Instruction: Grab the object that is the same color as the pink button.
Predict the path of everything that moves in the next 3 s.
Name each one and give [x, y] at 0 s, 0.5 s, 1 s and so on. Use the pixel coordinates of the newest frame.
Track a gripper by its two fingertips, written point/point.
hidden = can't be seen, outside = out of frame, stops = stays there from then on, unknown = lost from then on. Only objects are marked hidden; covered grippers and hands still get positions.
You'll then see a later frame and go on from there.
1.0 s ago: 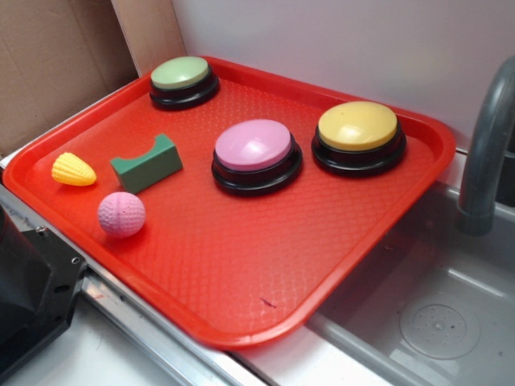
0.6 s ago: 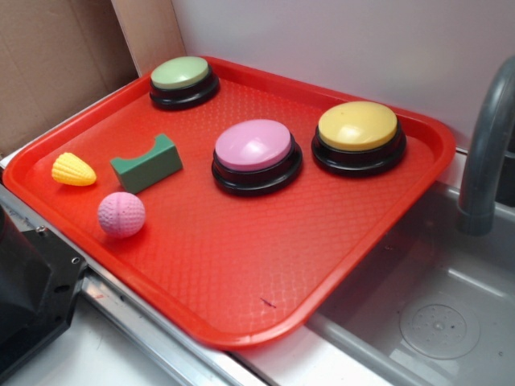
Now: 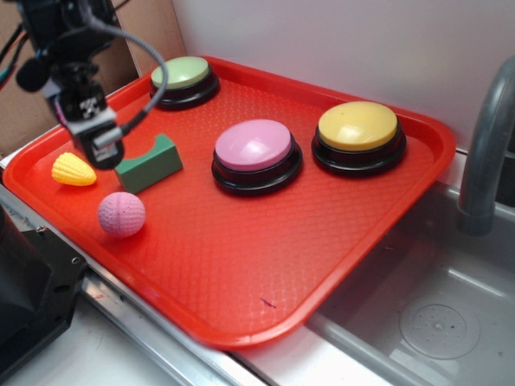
pink dimpled ball: [121, 215] [120, 214] [115, 213] [110, 212] [85, 129] [67, 30] [76, 25]
robot's right gripper: [81, 121]/[111, 147] [104, 197]/[135, 224] [132, 225]/[153, 250] [115, 219]/[130, 238] [81, 118]/[98, 134] [64, 27]/[85, 37] [79, 27]/[101, 38]

